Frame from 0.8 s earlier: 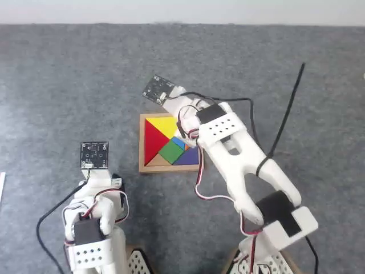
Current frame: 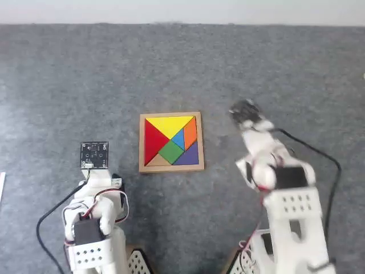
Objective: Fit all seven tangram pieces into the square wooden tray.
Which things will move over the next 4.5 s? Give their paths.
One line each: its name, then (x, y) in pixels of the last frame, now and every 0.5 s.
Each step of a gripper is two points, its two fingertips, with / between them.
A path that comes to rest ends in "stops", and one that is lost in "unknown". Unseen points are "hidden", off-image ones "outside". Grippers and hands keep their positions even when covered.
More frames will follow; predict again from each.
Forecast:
right gripper: (254, 140)/(248, 143) (261, 161)/(256, 163) (263, 171)/(259, 173) stops

